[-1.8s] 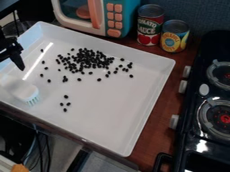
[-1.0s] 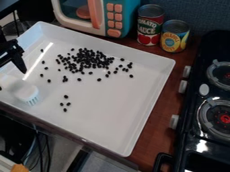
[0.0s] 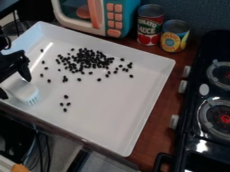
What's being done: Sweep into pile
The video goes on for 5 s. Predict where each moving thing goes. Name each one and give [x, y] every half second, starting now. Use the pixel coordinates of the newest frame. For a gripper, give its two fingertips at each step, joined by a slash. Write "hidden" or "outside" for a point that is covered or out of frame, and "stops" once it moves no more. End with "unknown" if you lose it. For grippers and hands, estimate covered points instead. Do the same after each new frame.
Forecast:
white scrub brush: [19, 89] [20, 90] [28, 86] [35, 82] [46, 76] [59, 69] [70, 61] [79, 56] [74, 48] [63, 57] [58, 76]
black beans: [87, 64] [87, 64] [87, 64] [87, 64] [88, 64] [90, 63] [94, 63] [97, 62] stops
black robot gripper: [29, 81]/[6, 98] [31, 82]/[13, 97] [38, 78]/[20, 93] [46, 75]/[28, 88] [55, 69]/[38, 83] [66, 61]/[51, 74] [76, 53]/[62, 65] [85, 49]/[72, 62] [82, 41]/[66, 56] [72, 49]/[54, 65] [69, 68]/[49, 83]

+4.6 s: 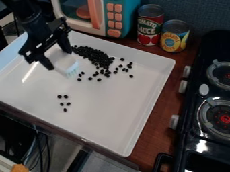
white scrub brush: [60, 62] [58, 80] [55, 98] [58, 100] [67, 90] [80, 77] [89, 69] [95, 63] [101, 57] [101, 58] [98, 65]
black beans: [97, 62] [97, 62] [97, 62] [97, 62] [97, 61] [98, 60] [98, 59] stops
black robot gripper: [70, 53]/[52, 69] [68, 72]/[49, 87] [67, 90]/[46, 105] [69, 92]/[49, 107] [75, 82]/[58, 97] [85, 69]/[71, 84] [95, 61]/[82, 75] [99, 56]/[88, 70] [105, 49]/[93, 64] [107, 49]/[92, 65] [105, 54]/[88, 72]

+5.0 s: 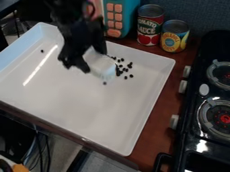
white scrub brush: [98, 65] [106, 72] [114, 78] [117, 76] [118, 68] [114, 61] [98, 56] [78, 66] [57, 76] [50, 74] [43, 73]
black robot gripper: [105, 54]/[88, 72] [113, 63]/[98, 80] [120, 71]/[109, 88] [123, 70]/[116, 85] [123, 63]/[118, 77] [119, 56]/[115, 70] [104, 51]/[96, 65] [85, 59]/[73, 73] [66, 68]/[50, 82] [57, 66]/[41, 81] [48, 64]/[32, 81]

